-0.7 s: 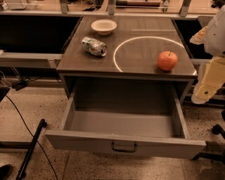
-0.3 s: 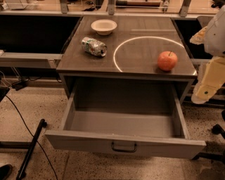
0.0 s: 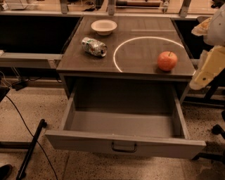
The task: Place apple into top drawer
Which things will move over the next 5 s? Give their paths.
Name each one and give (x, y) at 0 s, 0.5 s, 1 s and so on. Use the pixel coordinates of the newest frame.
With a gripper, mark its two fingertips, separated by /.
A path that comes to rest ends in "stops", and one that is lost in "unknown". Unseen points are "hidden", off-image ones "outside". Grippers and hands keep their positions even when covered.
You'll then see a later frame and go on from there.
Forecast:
red apple: (167, 61) (167, 61) (167, 61) (167, 61) (167, 61) (168, 61) (166, 62) (164, 63) (159, 68) (149, 85) (141, 100)
robot gripper: (193, 86)/(193, 32) (185, 68)/(191, 27) (178, 64)/(187, 33) (170, 66)/(181, 42) (162, 67)/(172, 49) (163, 67)/(169, 53) (162, 69)/(166, 54) (160, 73)/(162, 53) (154, 79)/(157, 58) (145, 95)/(148, 74) (138, 110)/(140, 90)

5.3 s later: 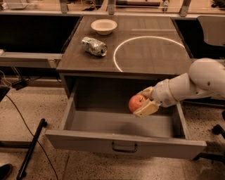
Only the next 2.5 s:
red apple: (138, 104) (129, 114) (126, 117) stops
robot gripper: (135, 114)/(137, 95) (126, 123)/(129, 106) (122, 126)/(125, 109) (121, 126)/(124, 109) (121, 131)/(128, 105) (128, 130)/(132, 96)

